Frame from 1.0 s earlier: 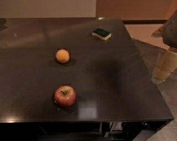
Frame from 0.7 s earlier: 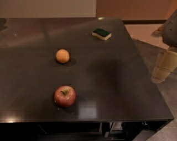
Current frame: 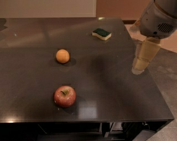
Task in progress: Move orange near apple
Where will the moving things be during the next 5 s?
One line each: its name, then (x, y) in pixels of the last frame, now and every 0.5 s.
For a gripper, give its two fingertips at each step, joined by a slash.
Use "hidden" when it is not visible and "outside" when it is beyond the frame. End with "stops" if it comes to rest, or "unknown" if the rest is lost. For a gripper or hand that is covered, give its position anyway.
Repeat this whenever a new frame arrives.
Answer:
robot gripper: (137, 72)/(133, 29) (115, 67)/(112, 29) (96, 66)/(95, 31) (79, 66)/(80, 33) (65, 66)/(68, 36) (58, 68)/(62, 40) (56, 69)/(60, 41) (56, 69)/(61, 43) (56, 70)/(62, 44) (58, 69)/(63, 47) (60, 65)/(63, 51)

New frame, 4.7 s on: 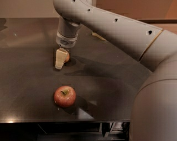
orange: (63, 56) (62, 57) (63, 59) (64, 61) (67, 66) (71, 73) (75, 75) (77, 78) (78, 82) (78, 85) (79, 85)
robot gripper: (58, 68)/(63, 48) (60, 64)/(63, 52) (62, 64)/(64, 55) (63, 67)/(65, 57) (66, 73)/(68, 62) (71, 80)/(72, 67) (75, 83)/(76, 70) (77, 86)/(78, 73) (79, 89)/(79, 76) (80, 92)/(80, 79) (80, 92)/(80, 79)

